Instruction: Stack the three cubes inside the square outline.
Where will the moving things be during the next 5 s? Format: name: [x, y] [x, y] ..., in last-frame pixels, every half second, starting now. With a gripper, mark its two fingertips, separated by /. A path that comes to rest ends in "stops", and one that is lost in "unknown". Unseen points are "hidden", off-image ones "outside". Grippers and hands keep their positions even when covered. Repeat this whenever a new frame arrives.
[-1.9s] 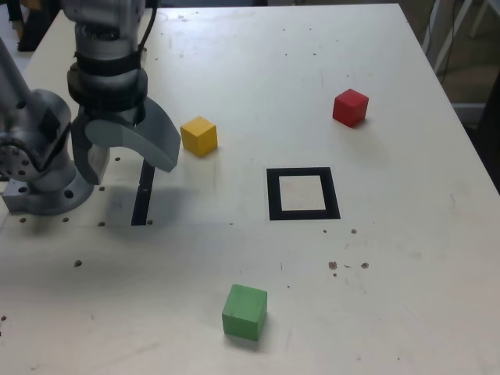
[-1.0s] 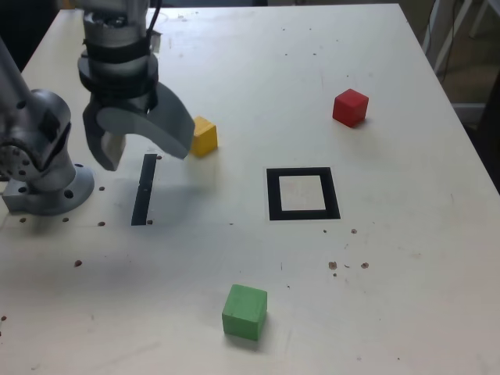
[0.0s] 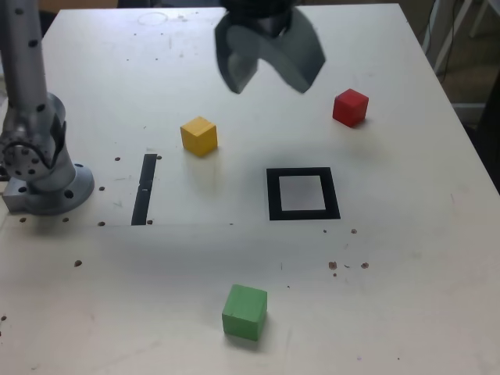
red cube: [351, 108] [351, 108] [351, 108] [351, 108] [351, 108] [348, 107] [337, 106] [308, 79] [287, 125] [291, 157] [295, 174]
gripper: [316, 107]/[253, 83] [359, 81]/[304, 52] [373, 114]/[325, 81] [371, 128]/[330, 97] [361, 128]/[336, 110] [354, 122]/[337, 110] [346, 120]/[330, 109] [320, 92]/[299, 81] [301, 138]/[276, 132] [306, 171]/[281, 167] [308, 188]/[284, 184]

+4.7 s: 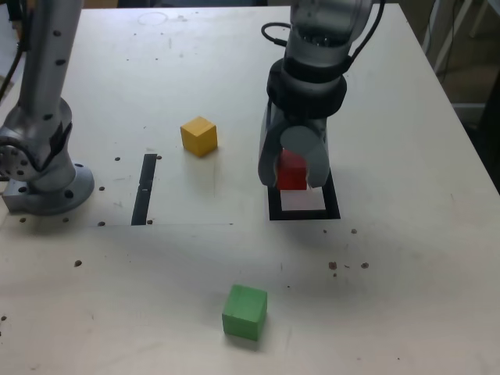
red cube: [292, 170] [296, 176] [300, 183] stops
gripper: [304, 182]/[280, 178] [315, 191]/[286, 186] [341, 200]/[284, 189] [343, 180]/[275, 168] [254, 123]/[186, 113] [204, 108]/[144, 114] [223, 120]/[167, 131] [237, 134]/[189, 147] [218, 137]/[181, 145] [217, 141]/[190, 147] [215, 137]/[196, 142]

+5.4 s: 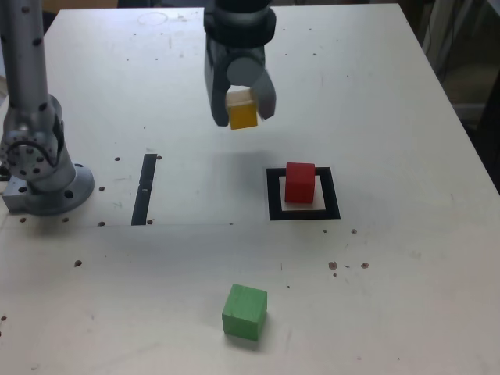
yellow cube: [241, 109] [295, 112] [303, 134] [291, 158] [300, 163] stops
gripper: [254, 119]/[230, 120] [311, 124]/[285, 121] [318, 146]/[293, 142] [306, 170]/[280, 164] [315, 175]/[289, 170] [332, 178]/[286, 169] [345, 179]/[277, 164] [304, 191]/[224, 167] [265, 301]/[178, 261] [271, 340]/[190, 301] [272, 356]/[211, 327]

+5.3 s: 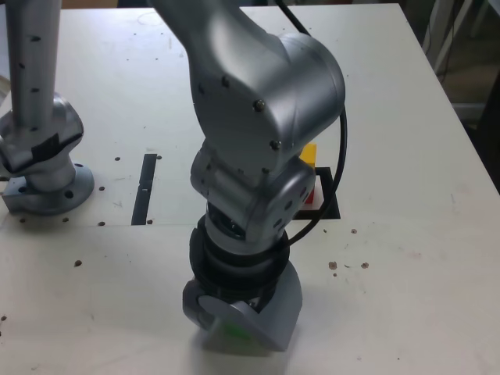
green cube: [245, 312] [239, 311] [242, 245] [275, 160] [290, 123] [297, 129] [300, 137] [301, 140] stops
gripper: [271, 337]/[224, 316] [253, 325]/[226, 313] [249, 278]/[226, 267] [288, 173]/[265, 165] [303, 137]/[281, 131] [309, 150]/[287, 145] [313, 155]/[288, 148] [349, 167]/[284, 147] [351, 142]/[276, 125] [252, 117]/[177, 101] [204, 156]/[133, 149]

